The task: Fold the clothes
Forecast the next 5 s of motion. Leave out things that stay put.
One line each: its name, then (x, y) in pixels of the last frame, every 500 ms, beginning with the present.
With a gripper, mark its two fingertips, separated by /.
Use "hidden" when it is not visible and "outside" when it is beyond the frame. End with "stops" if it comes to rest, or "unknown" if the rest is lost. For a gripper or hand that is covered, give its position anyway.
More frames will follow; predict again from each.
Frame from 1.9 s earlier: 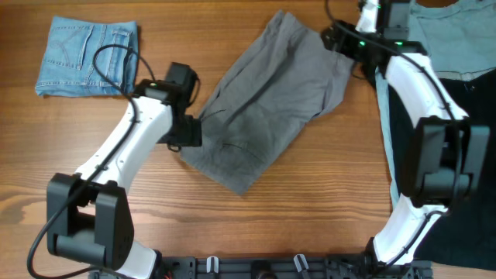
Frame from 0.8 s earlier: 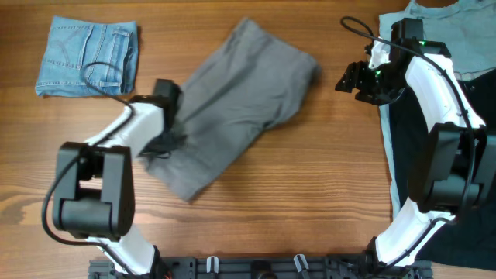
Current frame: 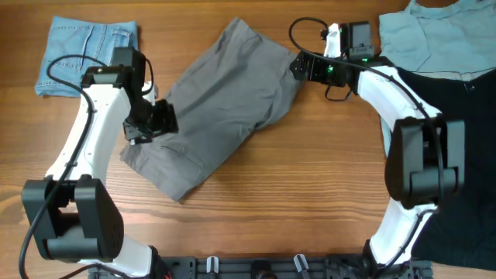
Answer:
grey shorts: (212, 109) (215, 109) (215, 111) (229, 120) stops
robot's left gripper: (155, 139)/(177, 132) (179, 175)/(195, 170) (171, 178)/(186, 172) (152, 183)/(169, 175) (128, 192)/(151, 177) (132, 185)/(158, 168) (131, 181)/(158, 164) (131, 180)/(159, 163) (129, 180)/(160, 161) (134, 154)/(151, 144) (167, 135)/(167, 134)
robot's right gripper: (291, 67)/(319, 72) (292, 73)/(307, 77) (295, 78)/(300, 80) (332, 97)/(334, 99) (321, 59)/(338, 61) (268, 66)/(291, 61) (265, 70)/(280, 66) (268, 45)/(268, 45) (264, 40)/(289, 39) (323, 67)/(326, 68) (285, 127)/(287, 127)

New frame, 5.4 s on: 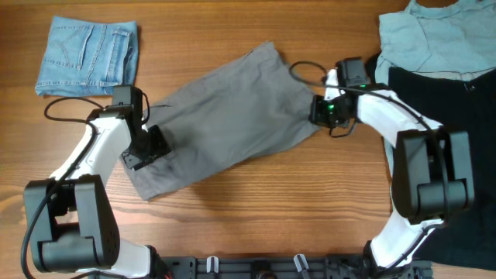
grey shorts: (227, 121) (241, 123) (244, 124) (245, 124) (245, 124) (244, 124) (247, 123) (241, 129) (221, 139) (209, 139) (223, 138)
robot's left gripper: (148, 162)/(165, 153) (141, 148)/(160, 135) (187, 140)/(187, 140) (181, 162)/(189, 159) (130, 164)/(157, 141) (138, 178)/(160, 158) (159, 166)/(172, 157) (170, 170)/(170, 170) (109, 147)/(109, 147) (164, 118)/(164, 118) (195, 110)/(196, 110)
robot's right gripper: (313, 118)/(315, 119) (324, 121)/(326, 122) (269, 131)/(272, 131) (309, 129)/(311, 130) (306, 116)/(311, 117) (285, 125)/(291, 125) (285, 133)/(291, 133) stops

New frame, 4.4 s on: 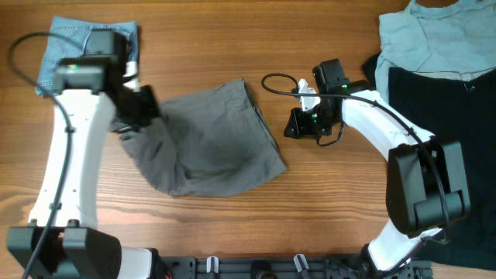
grey shorts: (207, 139) (221, 138) (229, 138) (230, 139) (230, 139) (232, 139) (234, 139) (237, 140) (239, 141) (239, 142) (232, 137)
robot's left gripper: (152, 120)/(152, 120) (193, 111)/(193, 111) (226, 123)/(228, 123) (225, 128)/(262, 125) (175, 135)/(213, 126) (186, 156)/(198, 153) (187, 159)/(200, 155) (190, 156)/(198, 154) (183, 158)/(206, 152) (201, 157)/(201, 157) (199, 161)/(199, 161)
robot's right gripper: (285, 134)/(291, 134) (286, 134)/(292, 134) (286, 135)/(293, 135) (286, 136)/(294, 136) (288, 130)/(295, 130) (263, 146)/(266, 144) (285, 153)/(287, 152) (260, 105)/(263, 104) (275, 125)/(276, 125) (287, 117)/(289, 117) (292, 100)/(297, 100)

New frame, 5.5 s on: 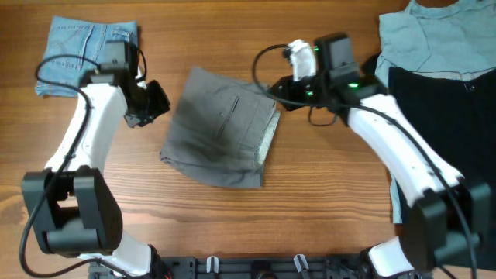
grey shorts: (221, 129) (222, 129) (225, 123) (223, 119) (222, 119) (222, 119) (222, 119) (227, 113) (230, 108) (230, 109) (199, 76)
robot's left gripper: (155, 116)/(167, 109) (167, 140)/(178, 134) (187, 159)/(187, 159) (157, 127)/(166, 119) (167, 148)/(181, 135) (165, 161)/(190, 136) (188, 162)/(209, 138) (202, 138)/(216, 115) (210, 122)/(227, 108) (216, 120)/(216, 120) (190, 83)/(190, 83)
robot's right gripper: (268, 94)/(273, 92) (262, 127)/(263, 127) (273, 134)/(276, 135) (269, 94)/(273, 93) (261, 118)/(263, 118) (260, 118)/(263, 119) (260, 118)/(263, 119) (260, 118)/(263, 119) (260, 119)/(263, 120) (262, 125)/(265, 125) (280, 98)/(285, 98)

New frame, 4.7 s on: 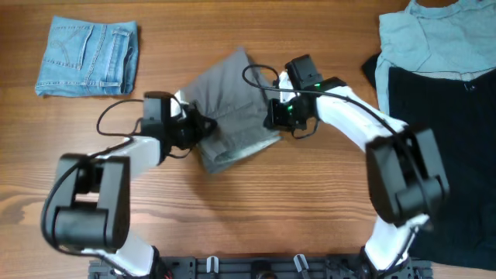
grey shorts: (230, 110) (184, 59) (108, 47) (87, 51) (84, 54) (82, 59) (84, 58) (87, 71) stops
robot's left gripper: (214, 124)/(215, 123) (168, 54)/(168, 53) (86, 31)/(86, 30) (65, 46)/(66, 45) (58, 43)/(59, 40) (89, 96)/(98, 70) (95, 82)/(100, 66) (71, 79)/(88, 58) (95, 81)/(107, 70) (82, 72)/(106, 54) (91, 127)/(137, 115)
robot's right gripper: (265, 124)/(268, 125) (281, 96)/(287, 97) (286, 112)/(291, 112) (288, 118)/(292, 118) (288, 119)/(293, 120) (288, 119)/(293, 120) (288, 119)/(292, 120) (286, 116)/(291, 117) (286, 114)/(291, 115) (292, 106)/(297, 106) (316, 107)/(358, 92)

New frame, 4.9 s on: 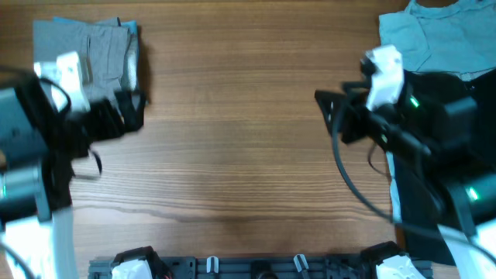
robot's left gripper: (100, 105)/(142, 97) (69, 146)/(120, 130) stops
robot's right gripper: (315, 95)/(345, 85) (321, 118)/(365, 102) (315, 97)/(360, 78) (323, 154)/(367, 129) (316, 164)/(354, 143) (313, 164)/(350, 143) (314, 162)/(353, 140) (323, 155)/(368, 131) (313, 162)/(352, 139) (311, 165)/(349, 142) (311, 165)/(349, 142)

